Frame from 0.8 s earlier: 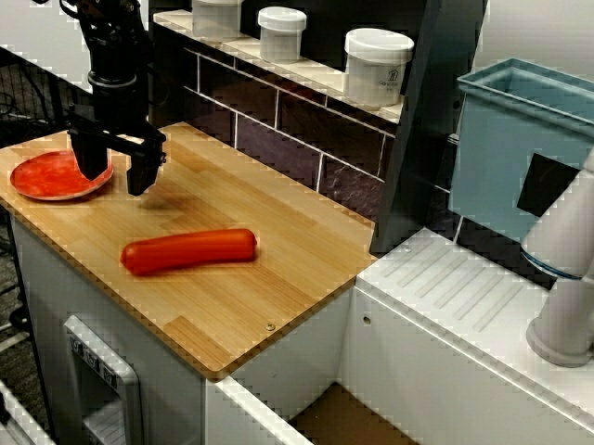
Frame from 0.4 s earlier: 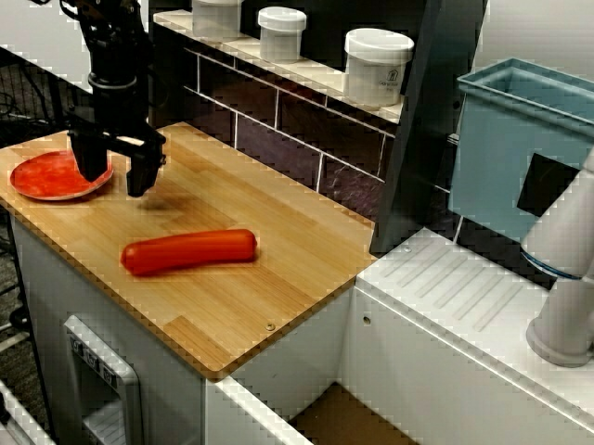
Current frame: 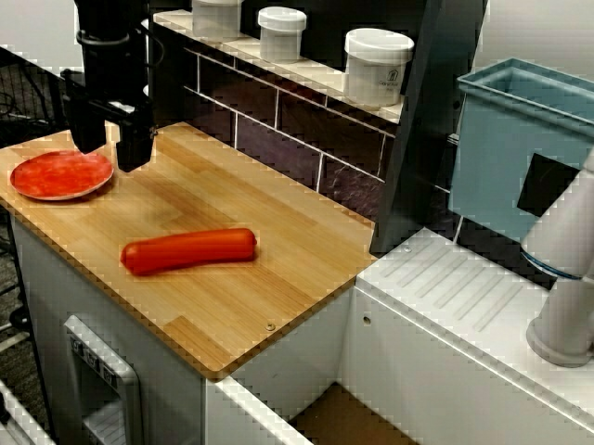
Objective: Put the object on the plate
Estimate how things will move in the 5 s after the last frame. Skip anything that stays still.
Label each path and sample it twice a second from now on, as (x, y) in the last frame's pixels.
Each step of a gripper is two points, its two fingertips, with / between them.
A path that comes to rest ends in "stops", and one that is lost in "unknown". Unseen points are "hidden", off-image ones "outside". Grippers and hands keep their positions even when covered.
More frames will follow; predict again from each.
red sausage: (189, 251) (189, 251) (189, 251) (189, 250) (189, 248) (189, 246) (161, 191) (119, 136) (51, 121) (54, 128) (61, 141)
black robot gripper: (88, 152)/(129, 171) (103, 169)/(136, 187) (119, 192)/(149, 213) (128, 211)/(157, 233) (138, 230)/(165, 252) (148, 249)/(173, 271) (123, 202)/(147, 222) (82, 150)/(107, 166) (17, 134)/(45, 149) (19, 141)/(47, 155) (25, 153)/(54, 169)

